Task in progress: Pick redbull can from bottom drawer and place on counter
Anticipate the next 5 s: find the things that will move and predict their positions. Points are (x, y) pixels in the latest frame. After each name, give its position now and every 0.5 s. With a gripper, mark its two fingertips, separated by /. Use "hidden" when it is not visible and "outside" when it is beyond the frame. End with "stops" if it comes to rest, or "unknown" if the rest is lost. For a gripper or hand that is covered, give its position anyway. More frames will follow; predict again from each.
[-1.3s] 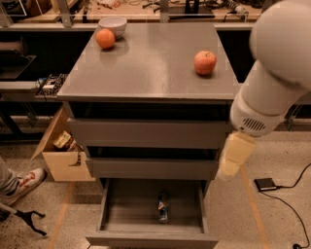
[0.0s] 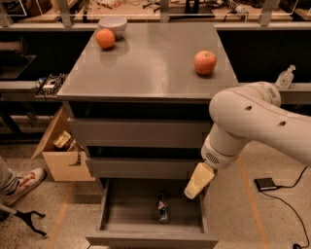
robot gripper: (188, 196)/(210, 158) (177, 196)/(205, 170) (166, 196)/(199, 181) (161, 194)/(194, 189) (158, 196)/(191, 192) (156, 196)/(190, 195) (154, 196)/(188, 198) (152, 198)/(187, 201) (151, 200)/(185, 205) (150, 203)/(183, 209) (151, 206)/(180, 210)

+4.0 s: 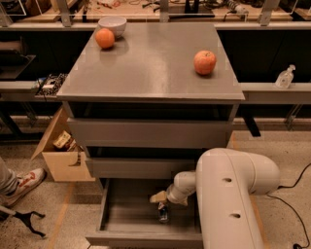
blue and silver Red Bull can: (163, 208) (163, 208) (163, 208) (163, 208) (163, 208) (164, 206) (167, 203) (175, 199) (178, 197) (183, 192) (190, 185)
robot gripper: (151, 200)/(185, 205) (150, 203)/(183, 209) (151, 206)/(180, 210) (153, 208)/(177, 210) (155, 209)/(173, 210) (157, 208)/(171, 208) (160, 203)/(173, 203) (166, 200)/(178, 198) (170, 198)/(182, 196) (174, 193)/(186, 189) (181, 186)/(193, 181)

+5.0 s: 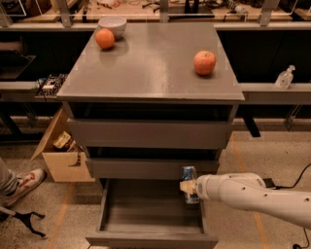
blue and silver Red Bull can: (190, 185) (192, 176) (195, 168) (198, 161) (197, 150) (194, 138) (191, 125) (185, 108) (183, 89) (184, 69) (179, 60)
robot gripper: (181, 186)/(193, 181) (182, 178)/(195, 173) (184, 170)/(198, 165) (187, 162)/(202, 157) (186, 153)/(201, 146) (183, 142)/(199, 133) (180, 131)/(197, 121) (173, 116)/(190, 103) (172, 99)/(188, 82) (175, 81)/(189, 61) (173, 73)/(183, 51)

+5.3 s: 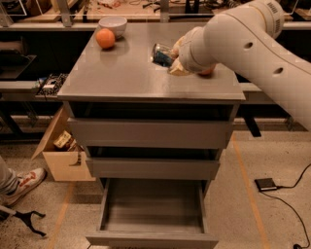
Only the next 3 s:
blue and silver Red Bull can: (173, 58) (164, 62) (155, 65) (150, 68) (145, 72) (144, 73) (144, 76)
robot gripper: (169, 71)/(176, 49) (161, 74)/(165, 53) (157, 77)/(157, 57) (154, 79)/(151, 61) (150, 82)/(145, 65) (149, 83)/(144, 66) (151, 86)/(144, 68)

